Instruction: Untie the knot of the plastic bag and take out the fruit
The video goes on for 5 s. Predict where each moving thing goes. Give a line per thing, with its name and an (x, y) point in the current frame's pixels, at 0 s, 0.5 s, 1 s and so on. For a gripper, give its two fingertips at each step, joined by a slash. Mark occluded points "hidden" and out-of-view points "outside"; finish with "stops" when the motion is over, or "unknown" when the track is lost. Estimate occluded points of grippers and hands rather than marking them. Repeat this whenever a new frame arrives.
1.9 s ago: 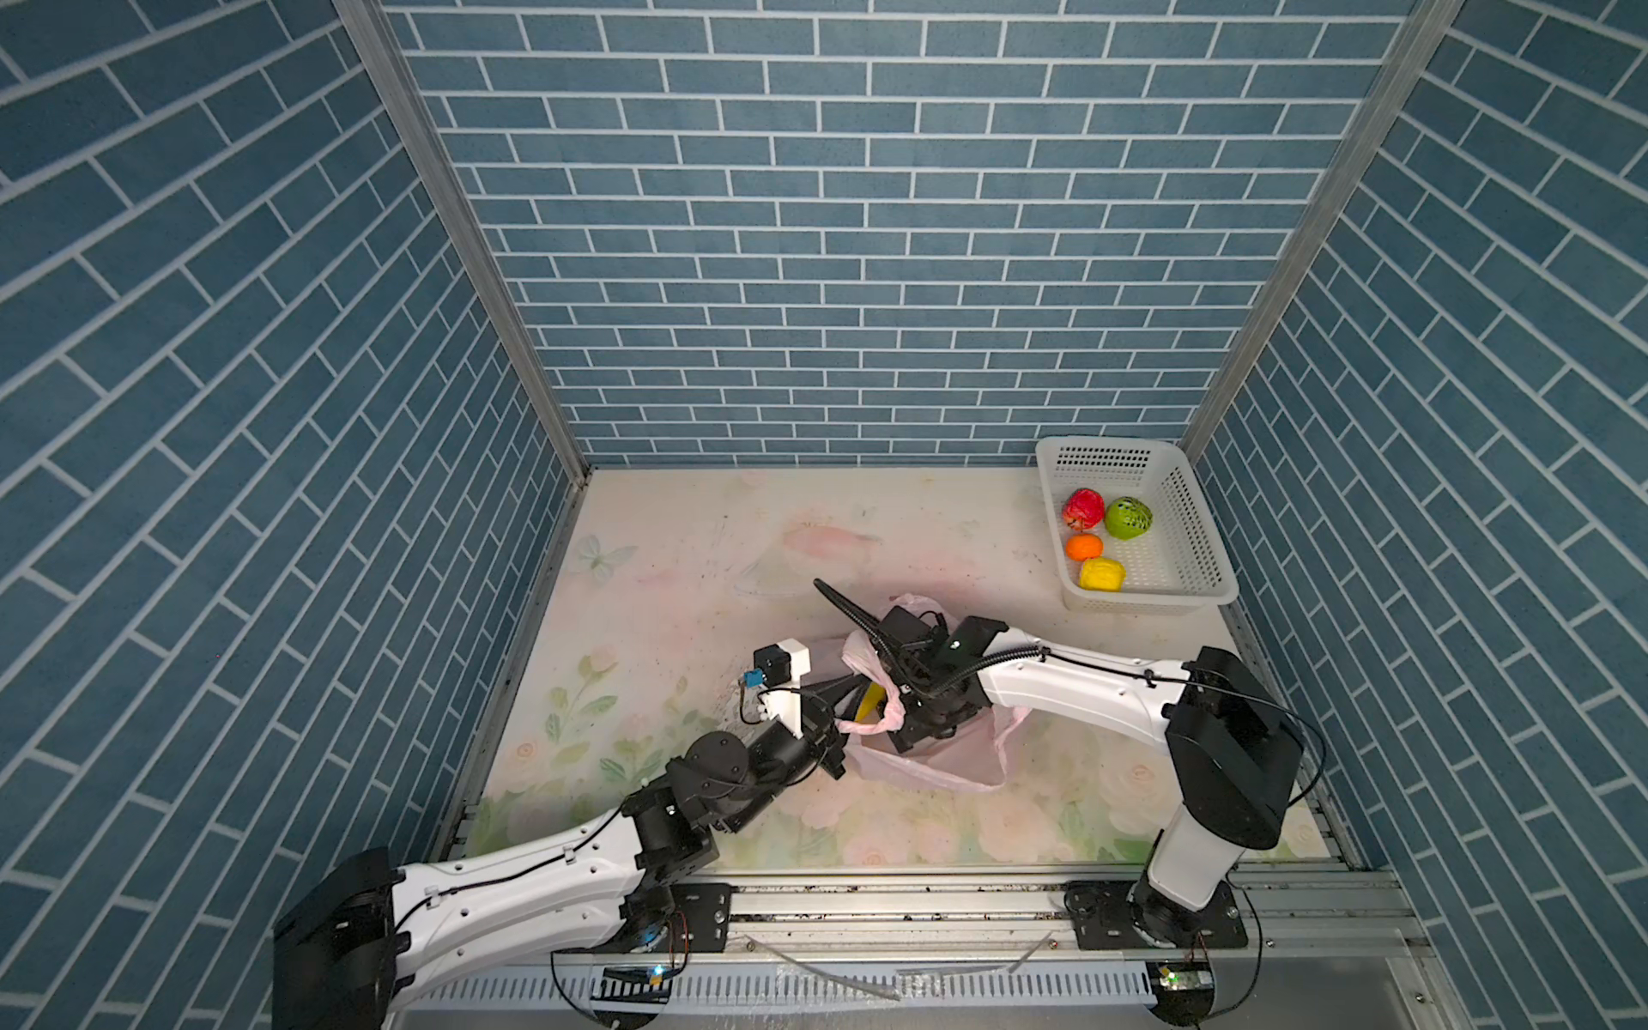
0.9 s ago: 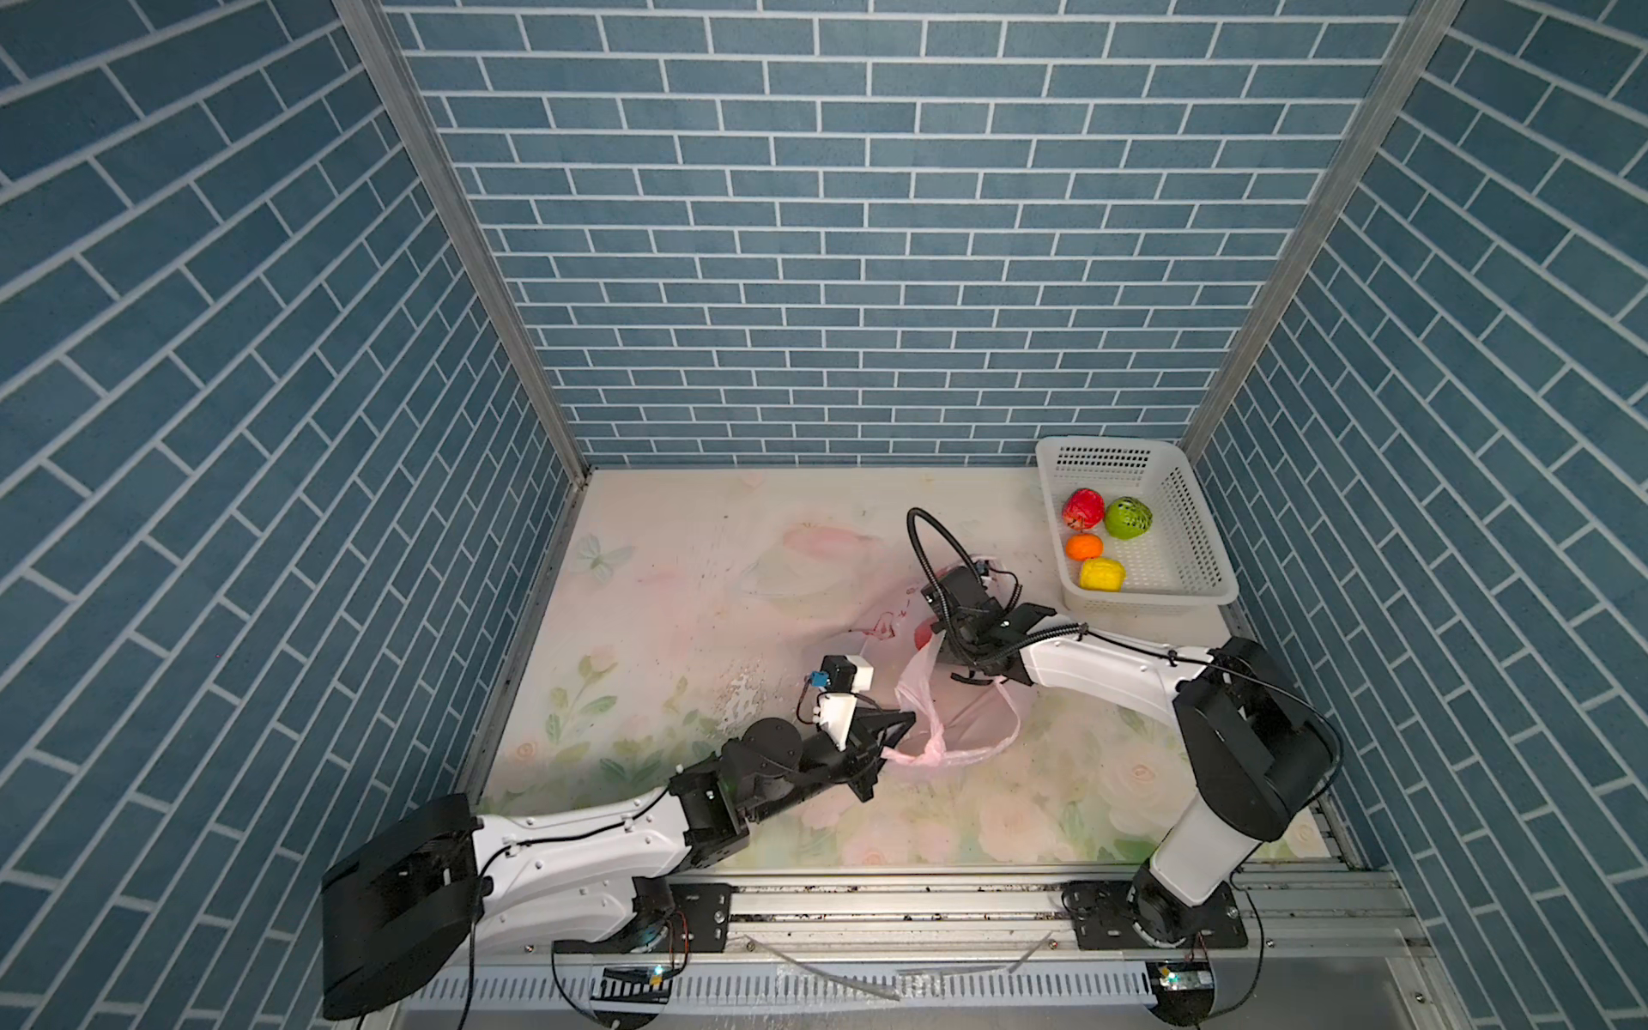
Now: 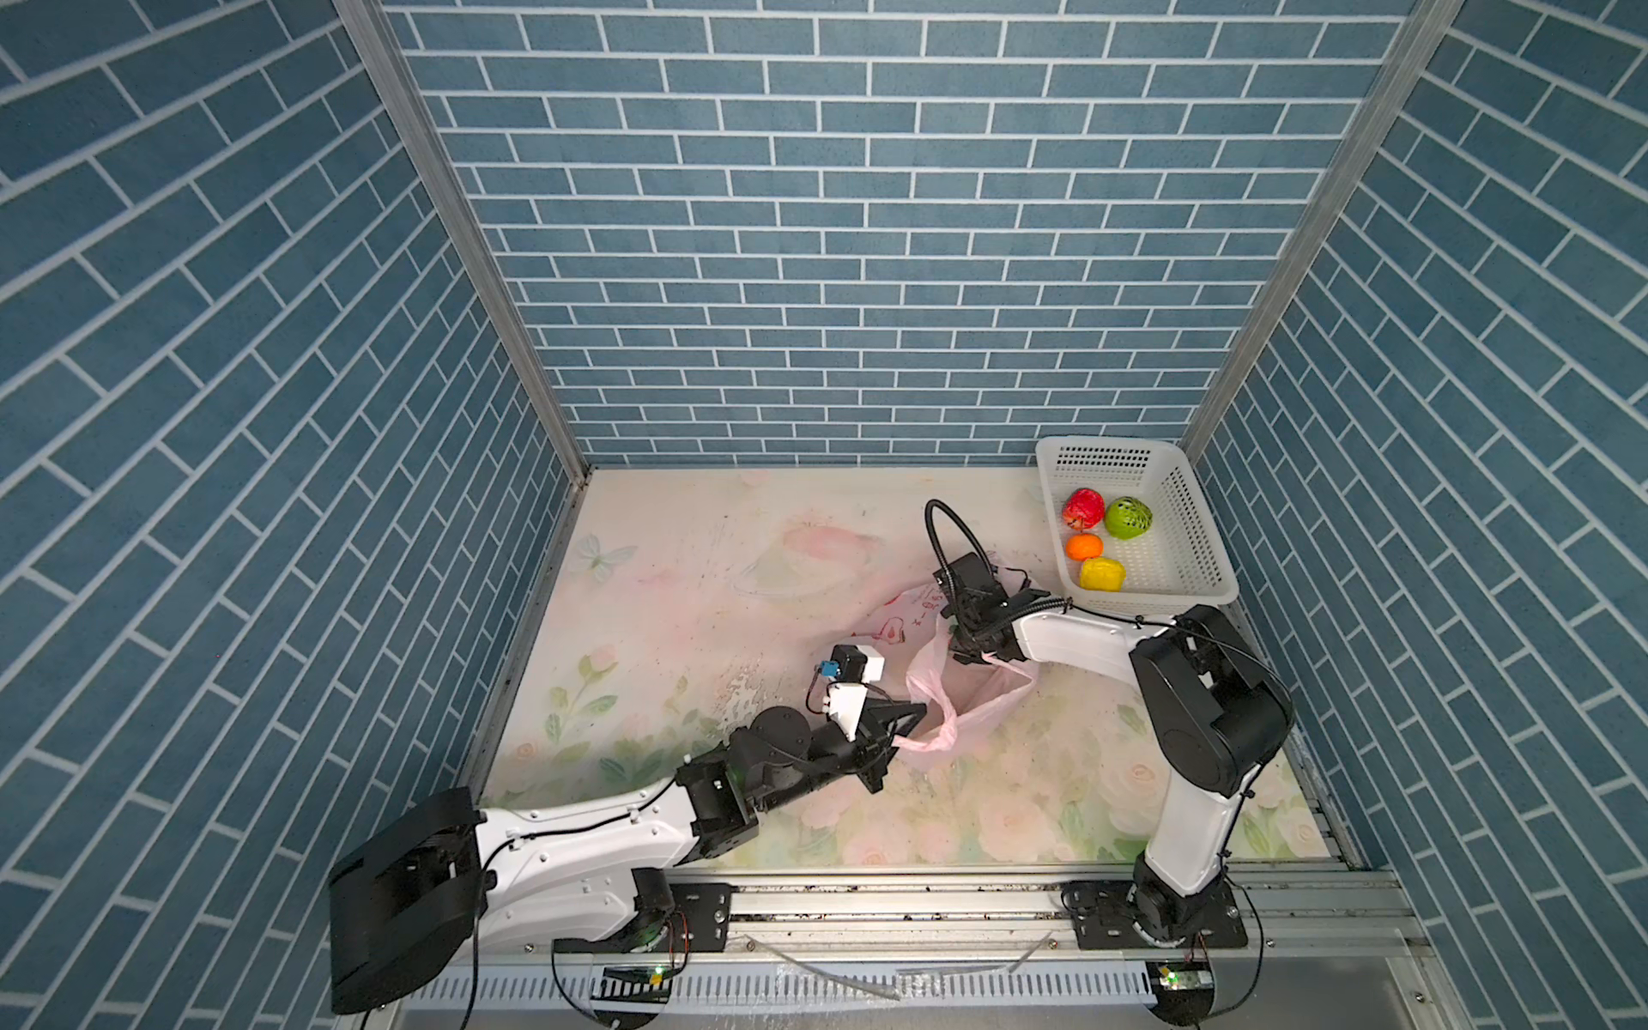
pink plastic bag: (942, 667) (939, 663) (927, 667) (928, 664) (937, 662) (937, 663) (941, 665) (950, 673) (952, 678) (942, 688) (930, 698)
dark avocado: hidden hidden (922, 663) (930, 642) (994, 548) (1068, 545) (1114, 541) (1108, 546) (1105, 551) hidden hidden
robot's left gripper: (925, 709)/(926, 710) (901, 696)/(902, 696) (877, 682)/(878, 682) (870, 677)/(870, 677) (866, 678)/(867, 678) (861, 681)/(866, 684) (847, 668)/(873, 681) (839, 656)/(886, 680) (833, 667)/(880, 692) (835, 688)/(866, 701) (833, 698)/(847, 702)
robot's right gripper: (945, 628)/(974, 637) (915, 639)/(944, 644) (904, 672)/(935, 671) (907, 658)/(940, 654) (974, 557)/(1007, 560) (1078, 522)/(1107, 533) (1109, 549)/(1138, 559) (1112, 553)/(1153, 567) (1099, 539)/(1143, 553) (1003, 549)/(1049, 544) (929, 629)/(969, 602)

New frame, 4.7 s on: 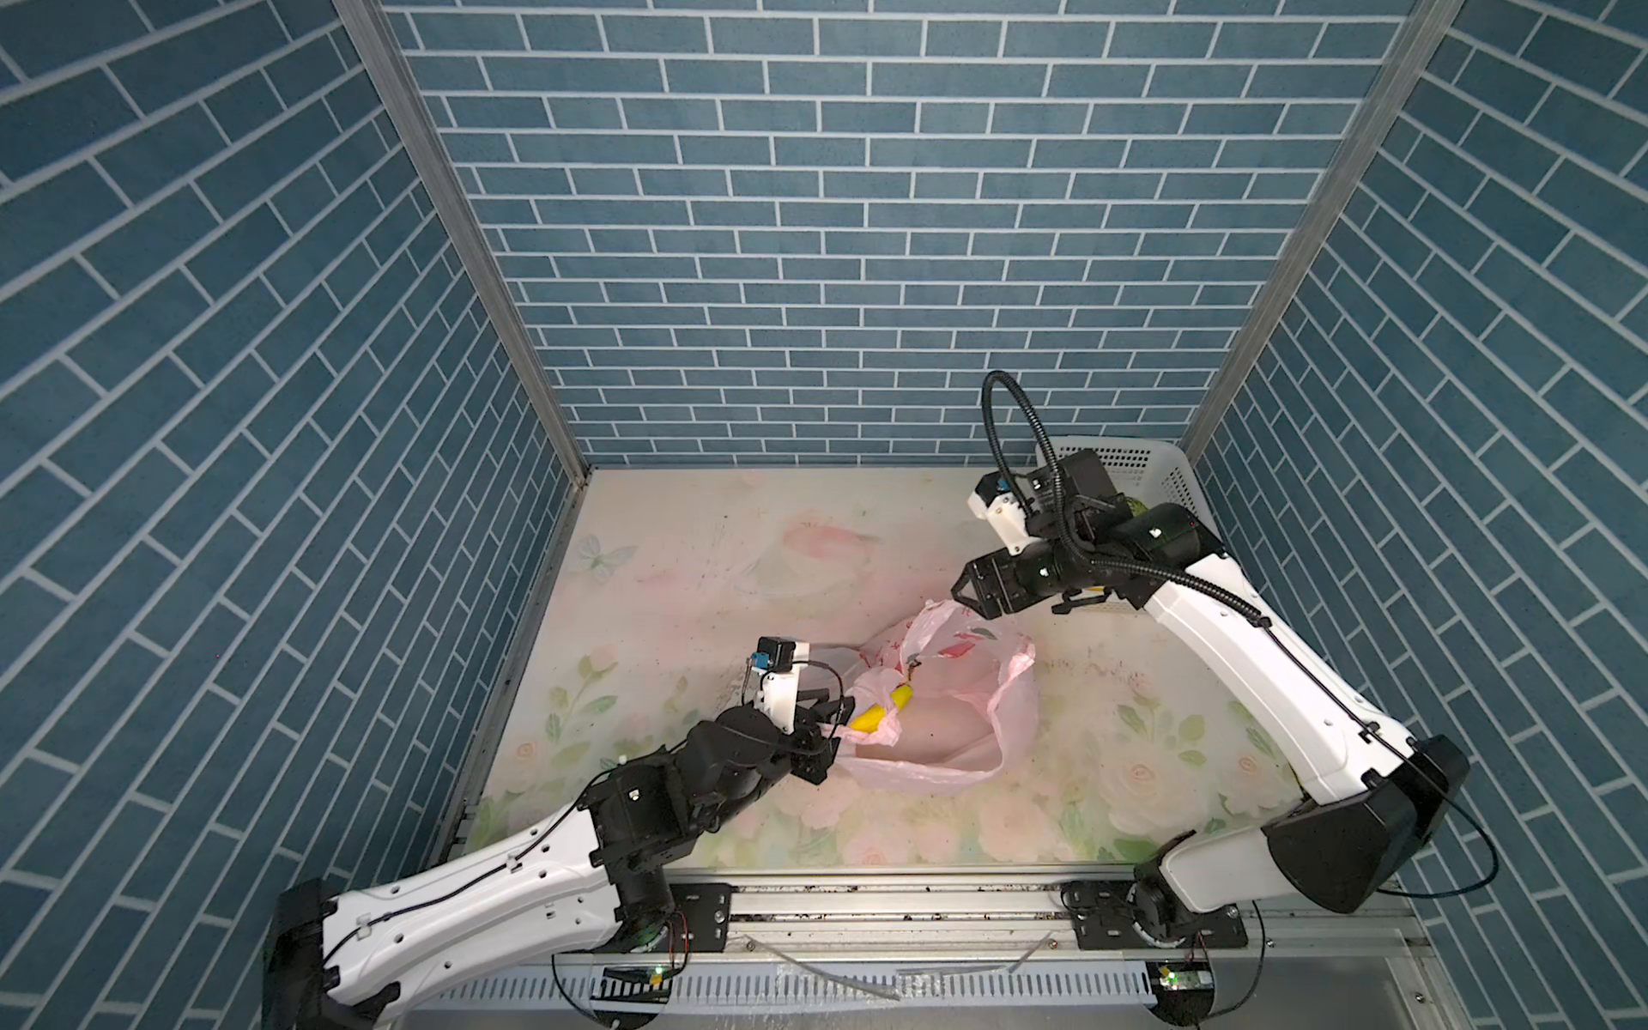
pink plastic bag: (937, 693) (925, 702) (919, 704) (922, 700) (921, 693) (912, 681) (907, 677) (903, 671) (902, 663) (901, 655) (901, 645)
red strawberry-shaped fruit: hidden hidden (901, 675) hidden hidden (877, 652) (874, 643) (873, 639) hidden hidden hidden
yellow banana: (881, 708) (881, 707) (879, 705) (875, 704) (868, 706) (861, 703) (859, 698) (858, 691) (860, 681) (862, 671) (863, 667)
robot's left gripper: (831, 694)/(853, 702) (832, 692)/(843, 694) (829, 683)/(837, 685) (829, 665)/(836, 667) (853, 675)/(857, 678) (834, 710)/(838, 713) (844, 713)/(848, 715) (835, 677)/(837, 678) (838, 665)/(839, 665) (847, 673)/(848, 673) (849, 674)/(850, 675)
robot's right gripper: (957, 592)/(1000, 574) (907, 665)/(946, 633) (905, 746)/(940, 715) (905, 765)/(938, 738) (871, 701)/(912, 681) (869, 689)/(912, 679) (858, 673)/(902, 669) (839, 709)/(881, 701) (837, 677)/(881, 675) (851, 620)/(893, 629) (847, 612)/(885, 622)

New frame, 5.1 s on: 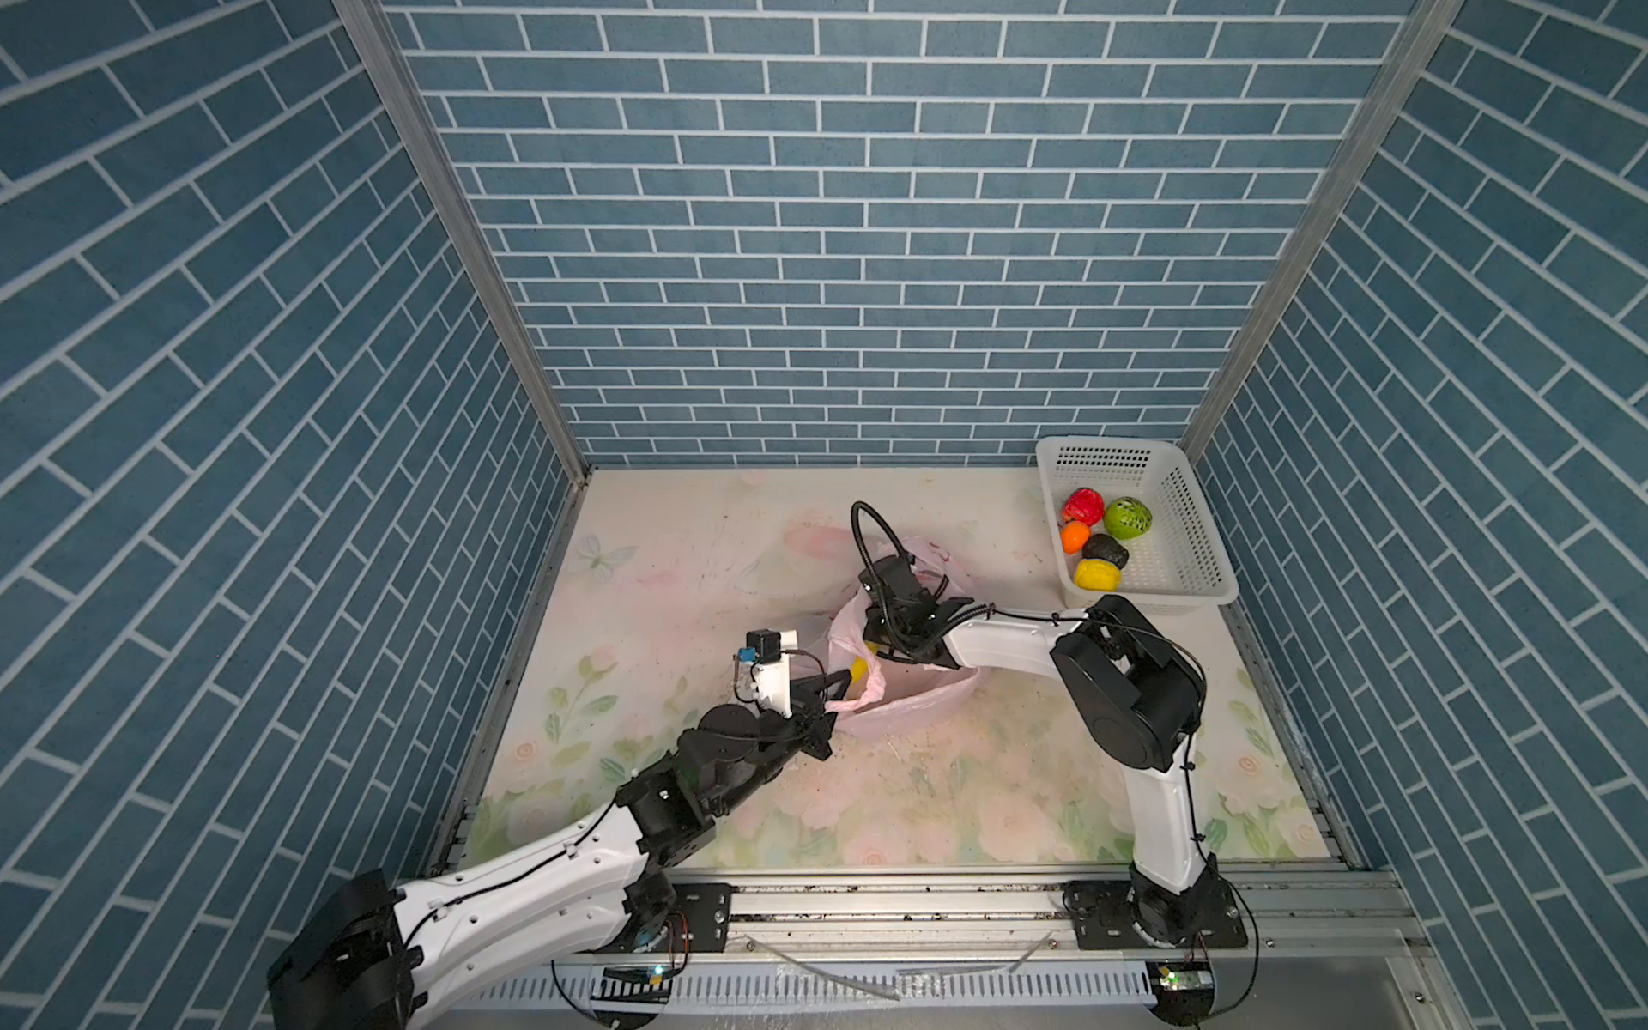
red strawberry-shaped fruit: hidden hidden (875, 644) (891, 647) (935, 587) (1014, 536) (1102, 537) (1127, 556) (1137, 568) hidden hidden
robot's left gripper: (849, 674)/(850, 675) (834, 672)/(835, 672) (839, 663)/(840, 664) (839, 655)/(840, 656) (845, 656)/(845, 656) (835, 663)/(835, 663) (828, 659)/(828, 659) (831, 658)/(831, 658) (832, 656)/(832, 656) stops
robot's right gripper: (848, 610)/(882, 619) (863, 614)/(887, 620) (862, 649)/(888, 650) (889, 655)/(917, 651) (917, 579)/(946, 579) (1021, 514)/(1049, 522) (1108, 530)/(1133, 542) (1114, 539)/(1155, 559) (1078, 512)/(1124, 529) (985, 508)/(1027, 514) (883, 576)/(920, 567)

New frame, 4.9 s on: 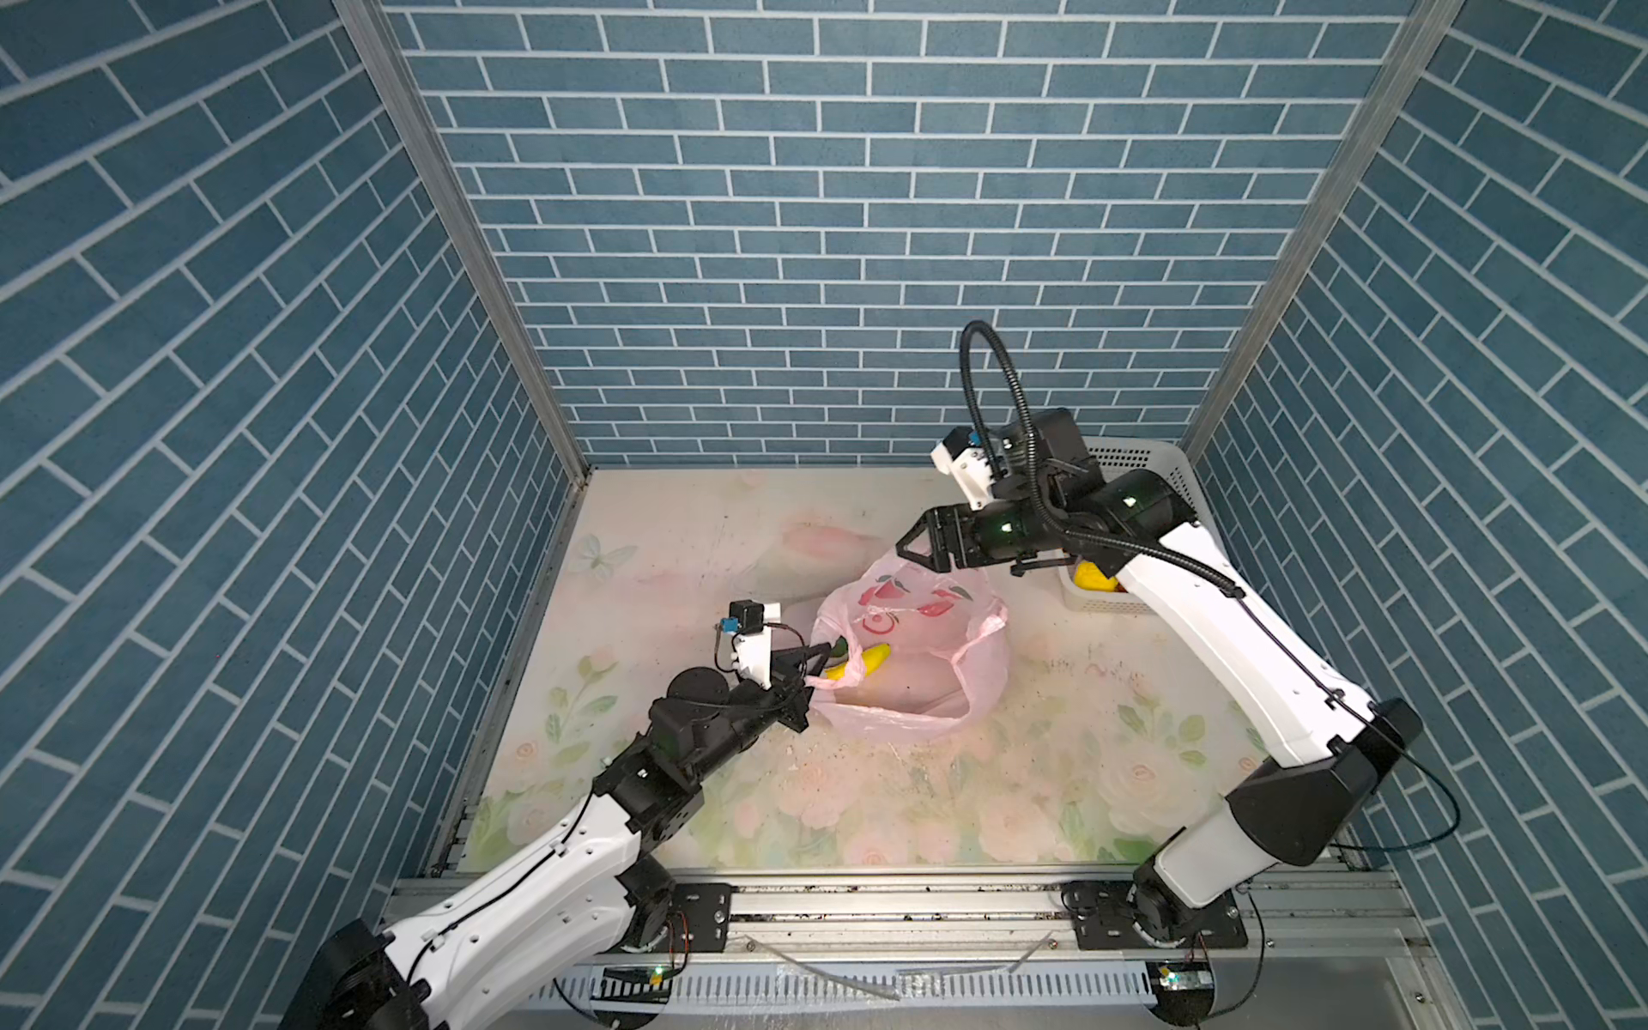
pink plastic bag: (906, 646) (902, 650) (894, 673) (886, 682) (893, 673) (898, 659) (904, 647) stops
robot's left gripper: (830, 647)/(830, 647) (826, 633)/(826, 633) (830, 628)/(830, 628) (828, 653)/(828, 653) (835, 663)/(835, 663) (840, 641)/(840, 641) (848, 619)/(848, 619) (841, 621)/(841, 621) (833, 643)/(833, 643) (837, 635)/(837, 635) (836, 625)/(836, 625)
robot's right gripper: (900, 549)/(939, 544) (883, 685)/(917, 664) (880, 753)/(908, 726) (851, 737)/(886, 709) (834, 675)/(878, 669) (825, 659)/(868, 665) (826, 653)/(867, 666) (845, 657)/(860, 663) (862, 639)/(872, 643) (867, 650)/(879, 652) (883, 650)/(896, 649)

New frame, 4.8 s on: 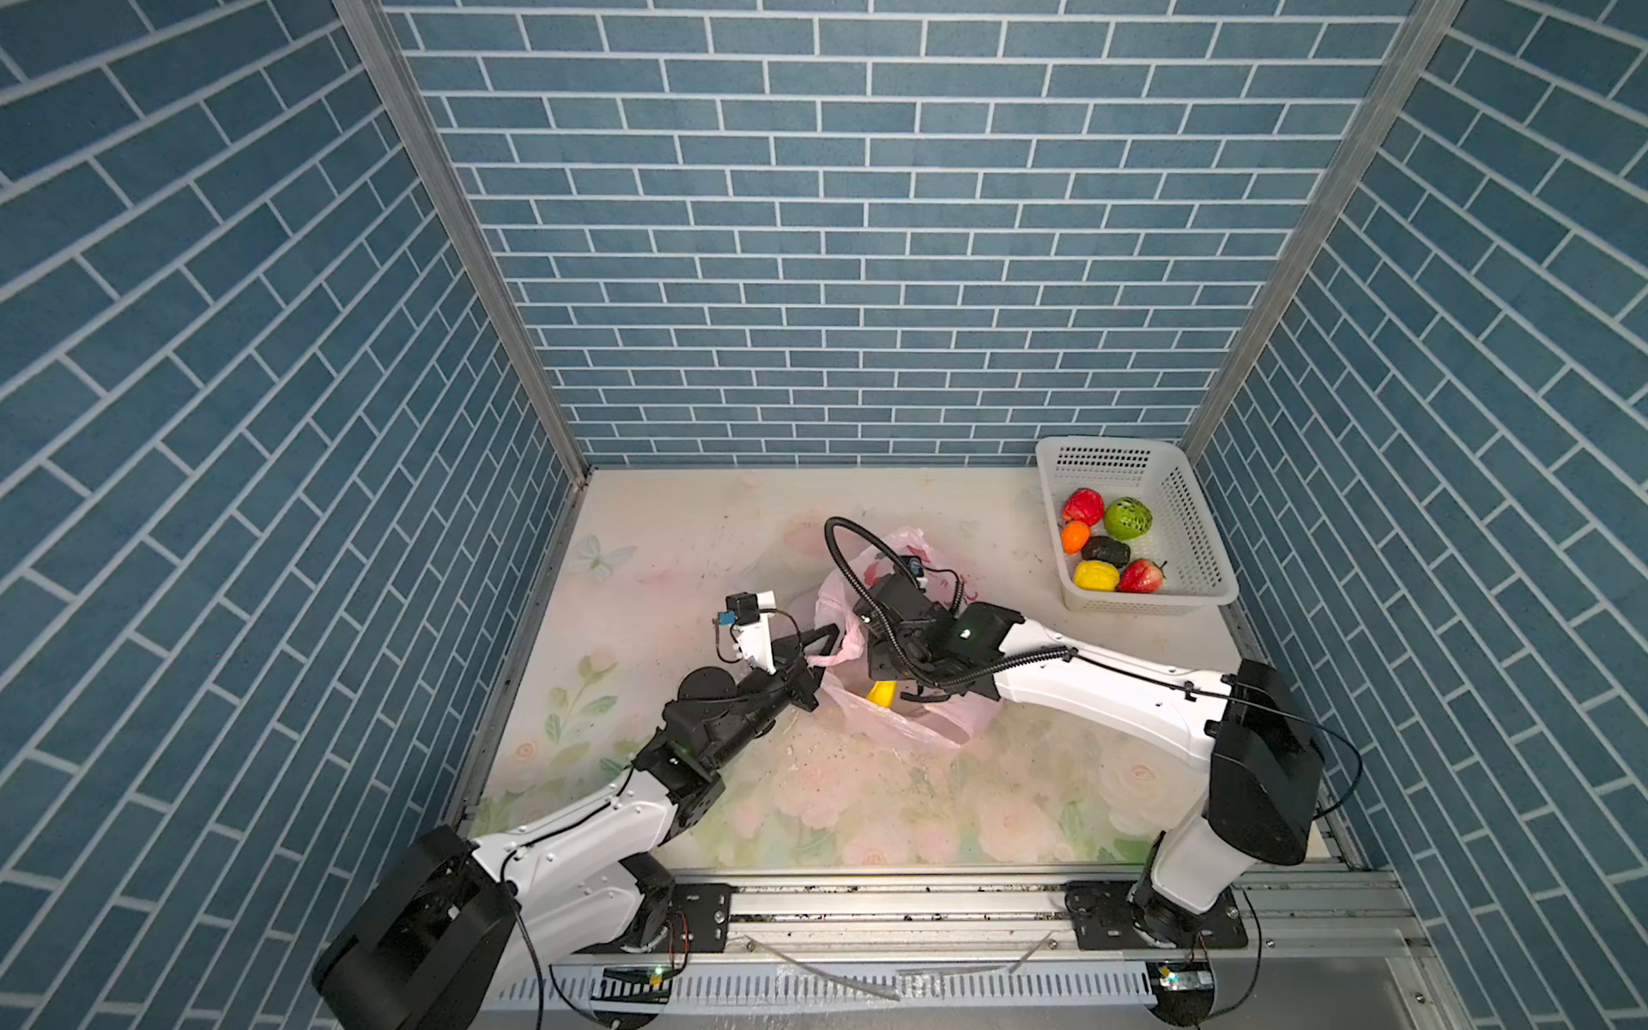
yellow banana: (883, 685) (885, 683) (881, 659) (932, 590) (1074, 520) (1112, 535) (1144, 550) (1140, 558) hidden (1138, 559) (1138, 559)
robot's right gripper: (882, 647)/(894, 647) (894, 635)/(908, 633) (893, 592)/(907, 590) (960, 524)/(975, 524) (1117, 475)/(1131, 480) (1162, 521)/(1173, 528) (1154, 506)/(1186, 527) (1093, 477)/(1127, 496) (930, 515)/(966, 520) (871, 620)/(905, 610) (871, 703)/(906, 681)

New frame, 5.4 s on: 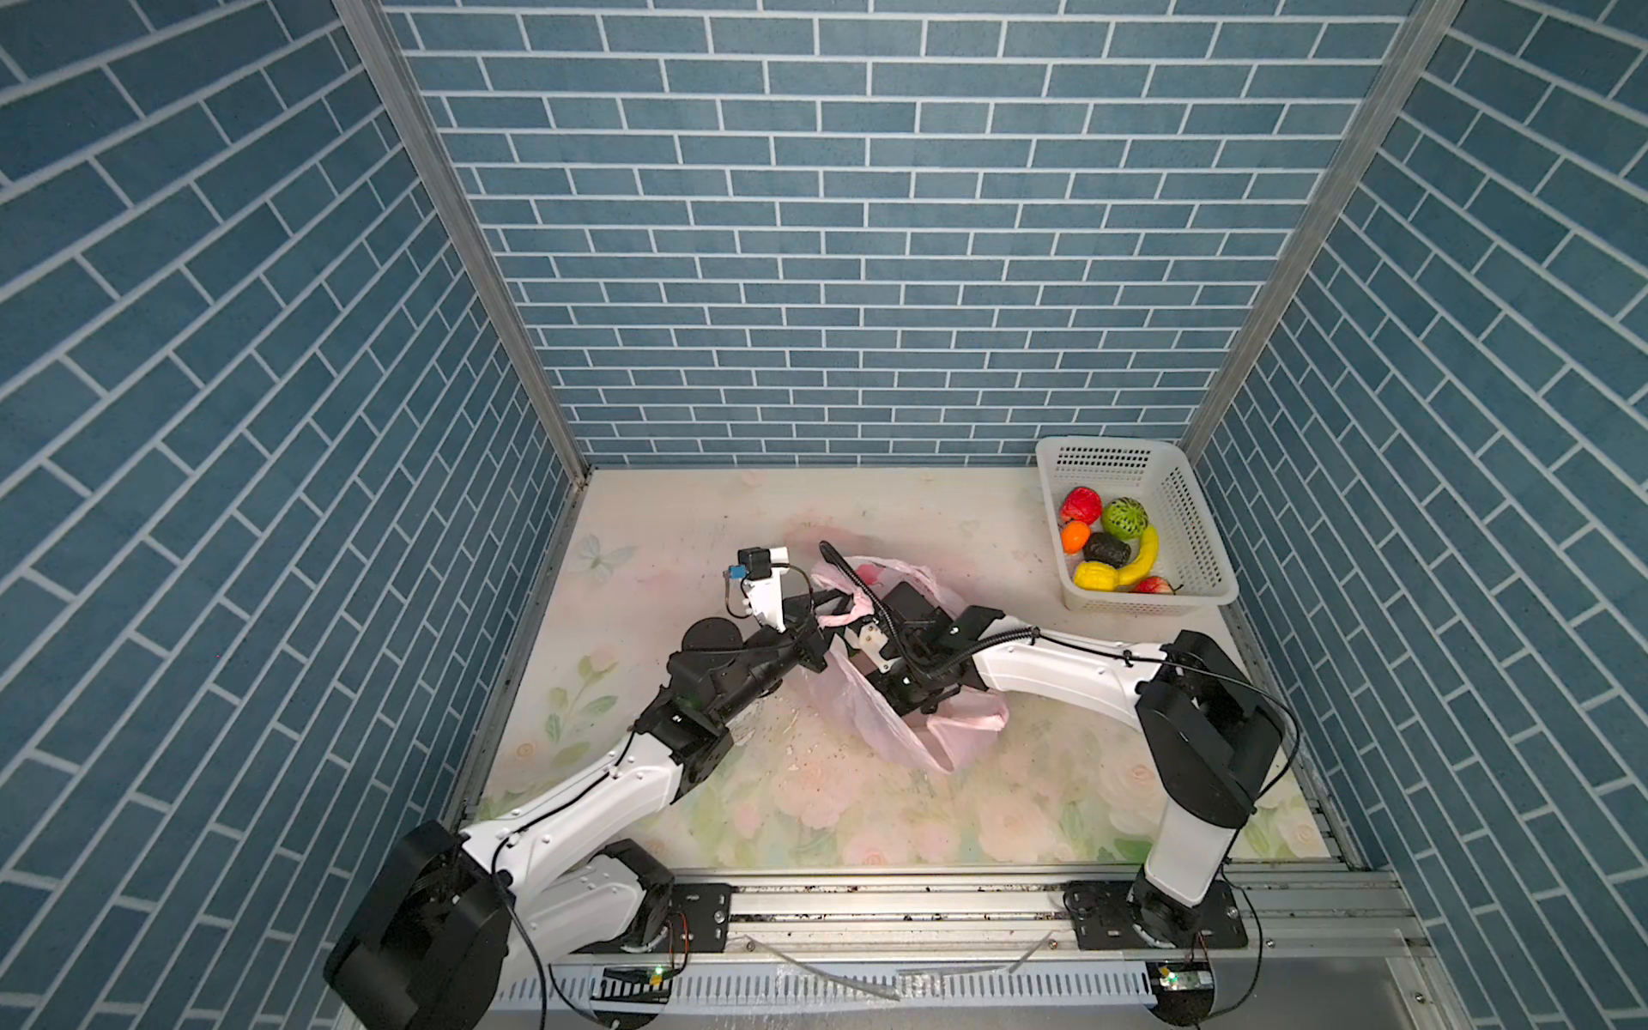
pink plastic bag: (901, 659) (906, 644) (885, 649) (875, 643) (871, 635) (868, 633) (873, 623) (881, 626) (898, 642) stops
robot's left gripper: (849, 590)/(849, 590) (842, 628)/(842, 628) (831, 674)/(831, 674) (833, 678)/(833, 678) (828, 673)/(828, 673) (826, 670)/(826, 670) (851, 643)/(851, 643) (855, 622)/(855, 622) (862, 641)/(862, 641) stops
robot's right gripper: (852, 719)/(885, 699) (819, 646)/(859, 650) (805, 631)/(844, 642) (790, 618)/(825, 632) (804, 607)/(819, 612) (805, 607)/(828, 617) (783, 607)/(807, 622) (807, 614)/(832, 629) (883, 625)/(914, 643) (862, 639)/(897, 655) (830, 606)/(873, 624)

